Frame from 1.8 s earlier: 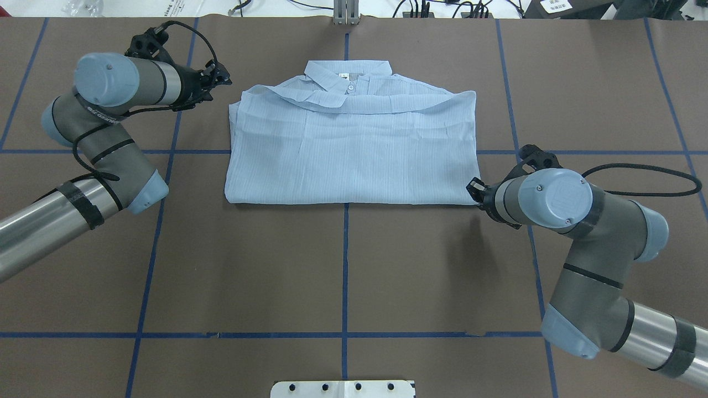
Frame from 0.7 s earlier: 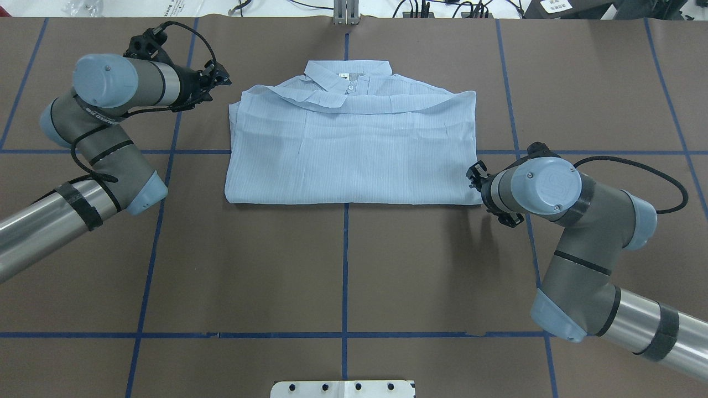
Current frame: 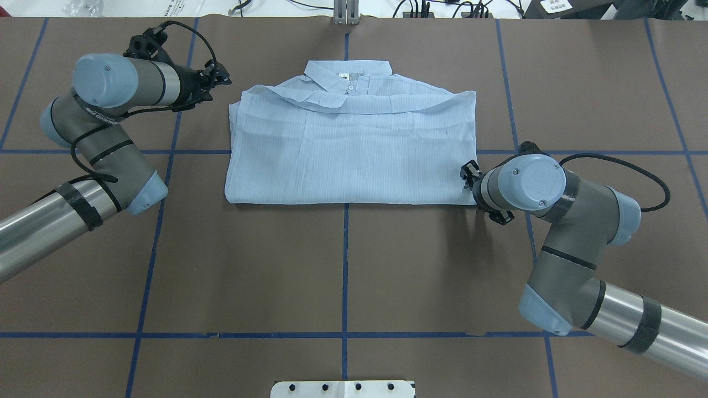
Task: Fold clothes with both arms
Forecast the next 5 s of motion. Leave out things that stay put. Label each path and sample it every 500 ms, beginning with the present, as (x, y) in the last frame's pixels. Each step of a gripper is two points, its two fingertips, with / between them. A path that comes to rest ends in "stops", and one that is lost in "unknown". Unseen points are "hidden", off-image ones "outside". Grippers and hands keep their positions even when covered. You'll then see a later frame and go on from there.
light blue shirt: (352, 140) (352, 141) (377, 174) (410, 237) (426, 277) (426, 277) (426, 277) (426, 277) (417, 272) (390, 256) (369, 239)
robot's left gripper: (212, 96)/(229, 82) (213, 97)/(230, 82) (217, 96)/(234, 81) (218, 127)/(235, 110) (238, 203)/(258, 182) (275, 251)/(296, 229) (283, 260)/(304, 240) (280, 259)/(299, 242) (283, 247)/(289, 242) (268, 194)/(268, 194) (260, 99)/(261, 99)
robot's right gripper: (468, 186)/(482, 205) (472, 197)/(473, 197) (485, 249)/(485, 249) (505, 376)/(505, 377) outside (463, 311)/(501, 349) (460, 252)/(497, 289) (455, 245)/(491, 279) (455, 241)/(490, 276) (455, 240)/(490, 274) (453, 229)/(488, 263)

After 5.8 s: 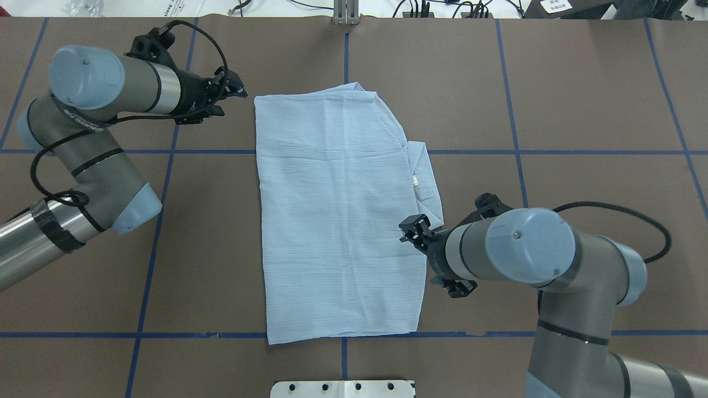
robot's left gripper: (224, 111)/(245, 95) (205, 124)/(227, 106) (205, 127)/(227, 108) (205, 128)/(227, 109) (205, 128)/(227, 109) (205, 128)/(226, 109) (206, 129)/(228, 111) (235, 194)/(255, 172) (254, 300)/(274, 277) (261, 343)/(282, 320) (268, 348)/(285, 329)
robot's right gripper: (405, 240)/(434, 278) (386, 270)/(408, 310) (384, 282)/(404, 320) (387, 293)/(407, 331) (390, 297)/(410, 333) (395, 306)/(404, 324) (397, 315)/(397, 316) (400, 317)/(401, 317) (401, 323)/(401, 323) stops

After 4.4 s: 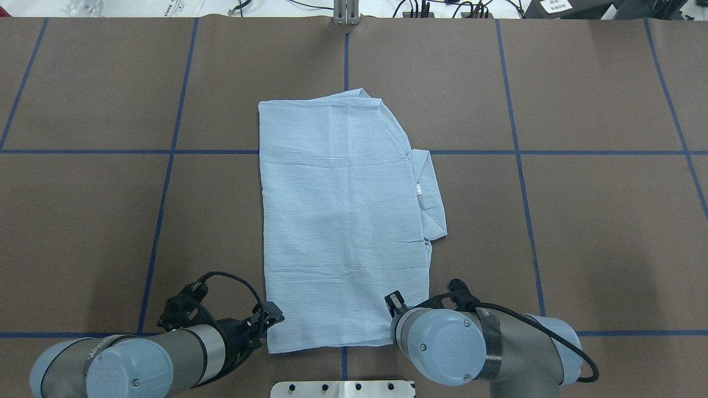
light blue shirt: (344, 221) (344, 221) (344, 221) (344, 209) (343, 193) (343, 168) (342, 159) (341, 151) stops
robot's left gripper: (260, 339)/(281, 315) (267, 349)/(286, 328) (274, 341)/(279, 336) (285, 335)/(285, 334) (280, 270)/(280, 270) (266, 187)/(266, 187) (255, 131)/(255, 131) (256, 101)/(256, 101) (251, 90)/(251, 89) (231, 84)/(246, 68) (211, 92)/(239, 68)
robot's right gripper: (400, 324)/(400, 324) (399, 324)/(400, 324) (399, 324)/(400, 324) (398, 318)/(399, 318) (406, 257)/(406, 258) (403, 170)/(403, 171) (382, 111)/(383, 111) (366, 89)/(366, 89) (363, 89)/(364, 90) (359, 44)/(374, 73) (378, 38)/(401, 72)

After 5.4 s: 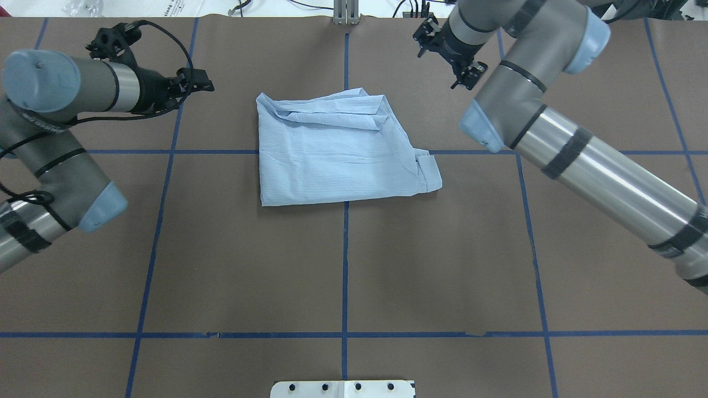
robot's left gripper: (179, 104)/(211, 88) (69, 120)/(105, 123) outside outside outside outside outside outside stops
robot's right gripper: (424, 57)/(454, 85) (551, 82)/(590, 99) (700, 109)/outside outside outside outside outside outside outside outside outside

